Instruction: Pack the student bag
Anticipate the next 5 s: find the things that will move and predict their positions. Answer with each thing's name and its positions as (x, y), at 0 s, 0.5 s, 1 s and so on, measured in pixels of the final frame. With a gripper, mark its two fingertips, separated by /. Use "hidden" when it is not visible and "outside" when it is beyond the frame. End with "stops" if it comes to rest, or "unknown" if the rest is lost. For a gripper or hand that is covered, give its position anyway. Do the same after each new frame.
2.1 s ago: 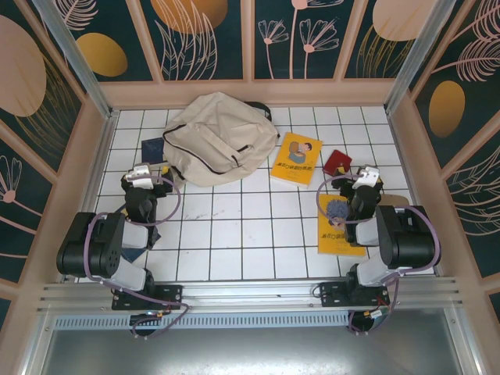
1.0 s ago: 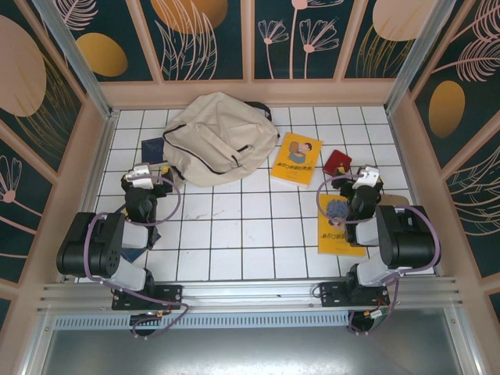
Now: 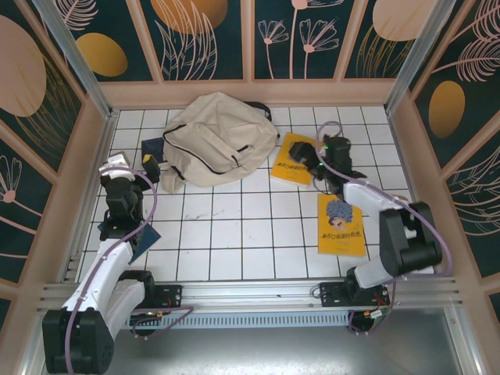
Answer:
beige backpack: (220, 141) (220, 141) (220, 141) (220, 141) (230, 169) (237, 184) (237, 184) (230, 175) stops
robot's left gripper: (116, 167)/(145, 157) (120, 169)/(149, 160) (121, 169)/(150, 161) (123, 170)/(152, 161) (138, 166)/(166, 161) (163, 157)/(188, 157) (230, 171)/(248, 179) (254, 190)/(267, 191) (256, 215)/(261, 216) (253, 208)/(261, 208) (262, 182)/(274, 178)
robot's right gripper: (293, 149)/(308, 161) (242, 160)/(248, 169) (238, 171)/(243, 177) (241, 175)/(241, 175) (268, 197)/(268, 197) (281, 181)/(294, 186) (269, 177)/(279, 181) (261, 158)/(270, 163) (272, 188)/(276, 190) (273, 191)/(280, 194) (279, 178)/(287, 182)

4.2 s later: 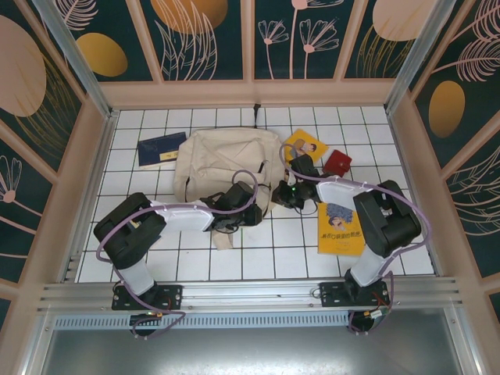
robot's left gripper: (256, 216)/(259, 216) (256, 194)/(268, 193) (258, 186)/(269, 181) (260, 186)/(269, 179) (259, 188)/(267, 182) (260, 185)/(266, 180) (266, 184)/(269, 181) (259, 183)/(260, 183) (256, 183)/(256, 183) (252, 188)/(252, 188) (245, 192)/(245, 192)
robot's right gripper: (273, 200)/(276, 201) (274, 182)/(283, 186) (284, 177)/(292, 182) (291, 181)/(298, 186) (291, 182)/(299, 188) (291, 182)/(299, 188) (291, 182)/(298, 187) (286, 184)/(294, 189) (269, 170)/(279, 176) (271, 171)/(272, 171) (271, 165)/(272, 165)

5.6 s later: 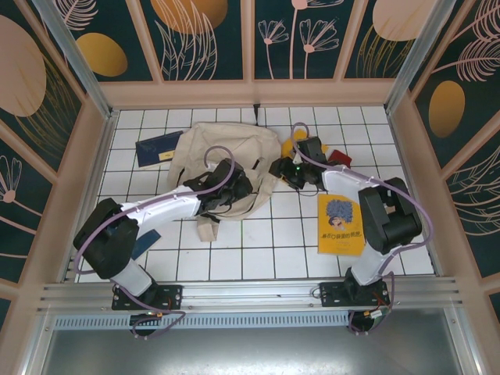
robot's left gripper: (236, 192)/(247, 186) (246, 195)/(256, 185) (248, 197)/(255, 188) (253, 194)/(254, 193) (252, 190)/(253, 190) (241, 186)/(241, 185) (239, 190)/(239, 190) (231, 192)/(231, 192) (226, 190)/(226, 190) (243, 183)/(243, 183) (245, 184)/(246, 184)
robot's right gripper: (271, 172)/(280, 178) (271, 186)/(279, 192) (271, 184)/(279, 191) (271, 185)/(279, 191) (265, 187)/(274, 194) (264, 184)/(264, 184) (270, 182)/(270, 182) (275, 184)/(275, 184) (283, 178)/(284, 179) (278, 181)/(286, 189) (265, 192)/(271, 199)

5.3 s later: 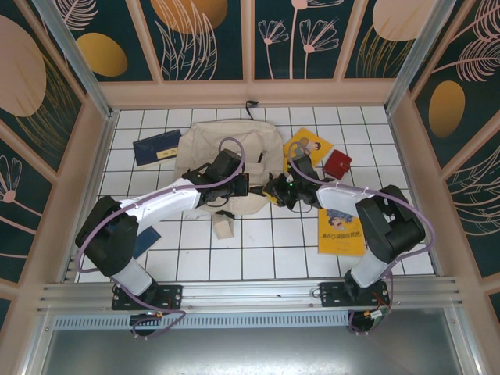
beige backpack: (230, 167) (233, 166) (240, 166) (245, 166) stops
yellow illustrated book: (302, 154) (305, 153) (310, 150) (314, 147) stops
robot's left gripper: (245, 184)/(246, 184) (236, 184)/(236, 184) (220, 183)/(220, 183) (218, 182)/(218, 182) (226, 179)/(226, 179) (229, 179)/(229, 179) (230, 178)/(231, 178) (231, 178)/(231, 178) (230, 178)/(230, 178) (219, 180)/(220, 180) (220, 174)/(220, 174)
robot's right gripper: (264, 192)/(268, 196) (275, 191)/(275, 191) (289, 182)/(289, 182) (298, 175)/(303, 179) (277, 163)/(289, 174) (257, 171)/(264, 183) (271, 179)/(278, 194) (267, 176)/(271, 186) (260, 183)/(262, 188) (263, 194)/(263, 195) (268, 201)/(269, 201)

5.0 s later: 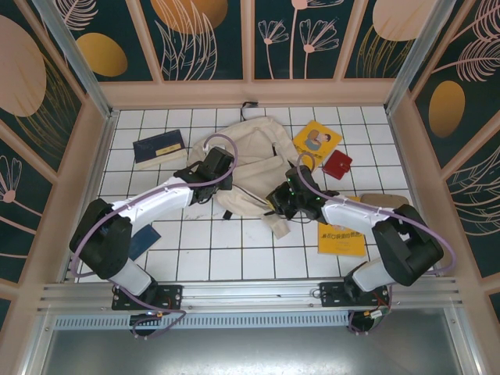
thin blue book with yellow label: (130, 232) (130, 232) (130, 232) (130, 232) (130, 232) (130, 232) (131, 231) (147, 221) (163, 211) stops
robot's left gripper: (220, 174)/(220, 174) (220, 174)/(220, 174) (215, 174)/(215, 174) (205, 167)/(205, 167) (179, 150)/(199, 143) (133, 204)/(155, 186) (143, 218)/(161, 200) (176, 205)/(193, 188) (142, 192)/(160, 172) (130, 220)/(147, 198) (140, 220)/(155, 200)
robot's right gripper: (268, 201)/(269, 201) (280, 190)/(280, 190) (279, 174)/(280, 174) (258, 170)/(259, 171) (257, 161)/(272, 171) (263, 164)/(281, 172) (261, 167)/(280, 175) (261, 165)/(279, 173) (213, 169)/(231, 169) (173, 202)/(182, 199) (178, 206)/(186, 203)

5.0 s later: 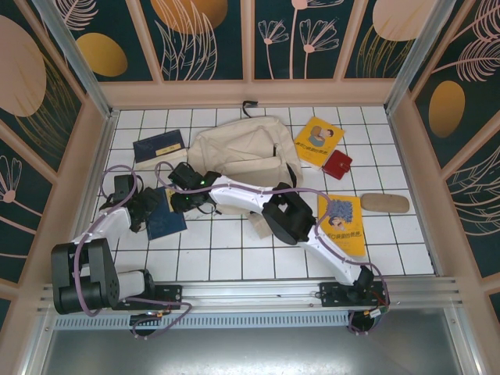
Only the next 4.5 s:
thin blue book with yellow label: (162, 213) (168, 207) (174, 202) (177, 196) (169, 185) (160, 173) (181, 151) (209, 126) (218, 117) (225, 123)
robot's left gripper: (140, 220)/(155, 199) (152, 218)/(167, 199) (158, 217)/(170, 201) (165, 203)/(174, 190) (172, 204)/(177, 194) (161, 189)/(162, 187) (170, 143)/(171, 141) (204, 131)/(204, 130) (209, 126)/(209, 125) (210, 130)/(210, 124)
robot's right gripper: (178, 206)/(186, 203) (183, 201)/(190, 199) (187, 198)/(193, 197) (191, 194)/(196, 194) (190, 194)/(196, 194) (187, 192)/(199, 192) (212, 156)/(226, 159) (235, 134)/(241, 145) (236, 126)/(236, 134) (235, 132)/(236, 133)

